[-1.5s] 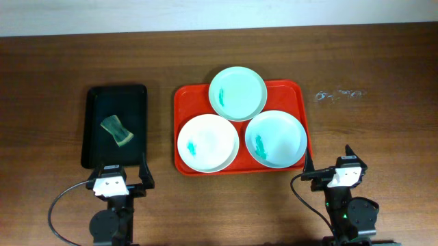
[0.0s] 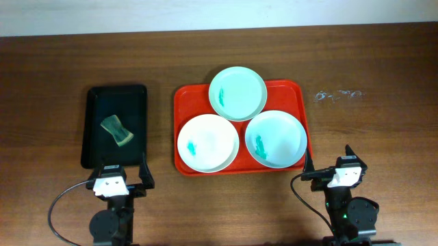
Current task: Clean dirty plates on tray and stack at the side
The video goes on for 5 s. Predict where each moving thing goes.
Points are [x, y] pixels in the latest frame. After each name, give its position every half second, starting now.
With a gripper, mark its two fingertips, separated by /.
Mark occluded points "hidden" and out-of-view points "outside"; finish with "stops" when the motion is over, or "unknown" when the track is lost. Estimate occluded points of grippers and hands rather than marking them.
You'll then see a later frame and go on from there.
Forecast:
green and yellow sponge: [117, 131] [117, 131] [117, 131] [117, 132] [117, 134] [118, 136] [114, 137] [106, 119] [135, 124] [173, 136] [211, 148]
robot's left gripper: [104, 158]/[141, 154] [140, 155]/[168, 190] [86, 120]/[121, 103] [97, 134]/[113, 112] [109, 126]/[112, 123] [123, 141]/[123, 140] [111, 136]/[113, 134] [94, 102]/[94, 102] [119, 109]/[119, 109] [213, 148]/[223, 146] [131, 124]/[165, 110]

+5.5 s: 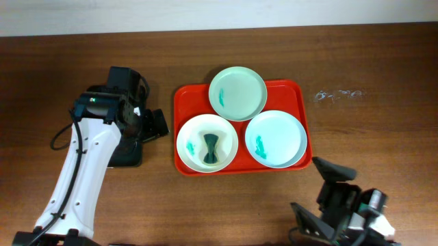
green and yellow sponge: [211, 148] [211, 148] [211, 148] [211, 149] [211, 150] [214, 150] [211, 152] [210, 153] hidden [170, 136] [133, 128]
white plate: [207, 143] [207, 143] [207, 143] [207, 143] [208, 144] [211, 143] [209, 143] [208, 143] [208, 143] [211, 142] [218, 128]
robot's left gripper: [129, 144]/[163, 131] [135, 145]/[165, 132] [135, 144]/[165, 131] [172, 138]/[182, 136] [196, 145]/[207, 143] [202, 149]/[213, 148] [207, 151]/[220, 150] [203, 148]/[203, 148] [202, 133]/[202, 133] [175, 137]/[175, 137] [108, 128]/[108, 128]
robot's right gripper: [294, 200]/[315, 158] [277, 126]/[294, 125] [228, 146]/[240, 144] [234, 140]/[234, 140] [234, 143]/[234, 143] [234, 144]/[243, 143] [235, 145]/[236, 145] [234, 145]/[235, 145] [235, 145]/[236, 145] [233, 146]/[233, 146] [242, 96]/[242, 96]

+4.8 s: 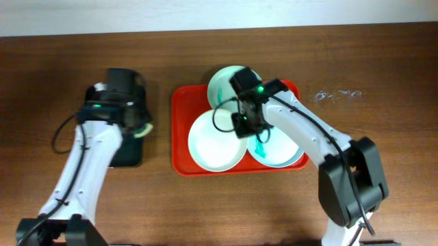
green and yellow sponge: [140, 126] [122, 131] [116, 133] [116, 133] [116, 133] [120, 131] [132, 125] [181, 124] [189, 126] [188, 133] [138, 120]
white plate: [218, 139] [218, 111] [270, 98] [334, 98] [344, 99] stops
light green plate: [236, 93] [236, 93] [236, 93] [236, 93] [236, 93] [228, 100] [209, 119] [204, 126] stops
robot's left gripper: [132, 120]/[132, 120] [107, 129]/[107, 129] [107, 129]/[107, 129] [109, 129]/[109, 129] [109, 128]/[109, 128] [109, 128]/[109, 128] [112, 124]/[112, 124] [181, 119]/[181, 119] [182, 123]/[182, 123] [193, 135]/[193, 135] [132, 115]/[132, 115]
robot's right gripper: [246, 130]/[246, 130] [236, 77]/[236, 76] [287, 102]/[287, 102] [371, 110]/[372, 111] [320, 68]/[338, 75] [255, 86]/[268, 83] [240, 105]/[241, 105] [229, 119]/[229, 119] stops

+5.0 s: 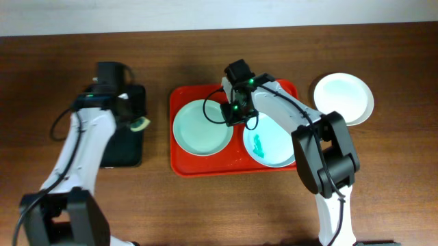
green and yellow sponge: [138, 120] [109, 128] [109, 127] [110, 126] [110, 126] [111, 125] [112, 125] [144, 123] [176, 122] [209, 128] [212, 134]
light green plate: [203, 127] [217, 98] [290, 94] [348, 93] [344, 98] stops
light blue plate: [274, 138] [274, 138] [274, 138] [274, 138] [274, 138] [273, 135] [273, 133] [266, 135] [260, 136] [238, 134] [223, 132]
robot's left gripper: [132, 115]/[132, 115] [102, 123]/[102, 123] [102, 123]/[102, 123] [102, 122]/[102, 122] [103, 121]/[103, 121] [105, 121]/[105, 121] [105, 120]/[105, 120] [111, 118]/[111, 118] [171, 114]/[171, 114] [218, 127]/[218, 127] [217, 132]/[217, 132]
robot's right gripper: [229, 121]/[229, 121] [217, 86]/[217, 85] [274, 78]/[274, 77] [373, 106]/[375, 107] [283, 108]/[301, 104] [278, 136]/[294, 126] [279, 121]/[295, 112] [284, 141]/[297, 137] [283, 147]/[293, 148] [263, 127]/[263, 127] [252, 128]/[252, 128]

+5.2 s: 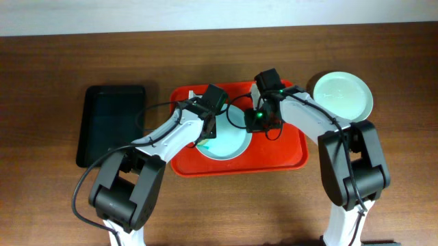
green and yellow sponge: [205, 135] [202, 128] [182, 127] [150, 130] [119, 133] [113, 133] [113, 133] [113, 133] [117, 132] [133, 124] [192, 131]
light blue plate: [222, 132] [219, 130] hidden hidden hidden [218, 111] [217, 122] [211, 126] [211, 125] [211, 124] [201, 128]
robot's left gripper: [195, 130]/[195, 130] [213, 127]/[213, 127] [159, 96]/[159, 96] [110, 133]/[114, 130] [85, 111]/[110, 87] [85, 111]/[111, 87] [91, 115]/[116, 92] [122, 121]/[145, 106] [104, 134]/[114, 123] [113, 127]/[113, 127] [194, 125]/[194, 125]
robot's right gripper: [249, 128]/[250, 128] [249, 129]/[249, 129] [248, 129]/[248, 129] [249, 128]/[249, 128] [257, 91]/[257, 91] [241, 90]/[241, 90] [245, 118]/[245, 118] [240, 123]/[240, 123] [240, 123]/[240, 123] [240, 123]/[240, 123] [229, 127]/[229, 127]

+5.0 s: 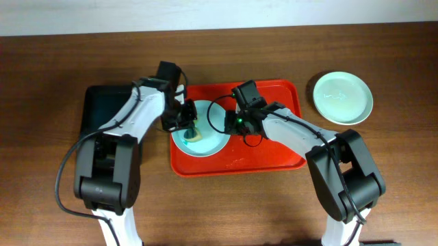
green and yellow sponge: [192, 131] [194, 139] [202, 141] [162, 137] [123, 133] [113, 136] stops
light blue plate: [201, 128] [201, 130] [201, 129] [207, 117] [212, 105] [223, 93] [239, 96] [327, 86] [345, 94] stops
robot's left gripper: [194, 125]/[194, 125] [190, 137]/[190, 137] [202, 137]/[202, 137] [171, 130]/[171, 130] [106, 124]/[106, 124] [100, 139]/[122, 118] stops
robot's right gripper: [229, 127]/[229, 127] [230, 128]/[231, 128] [231, 127]/[231, 127] [228, 128]/[229, 128] [238, 97]/[238, 97] [225, 77]/[225, 77] [255, 88]/[255, 88] [369, 96]/[369, 96] [365, 104]/[390, 126] [309, 144]/[345, 154] [312, 141]/[348, 150]

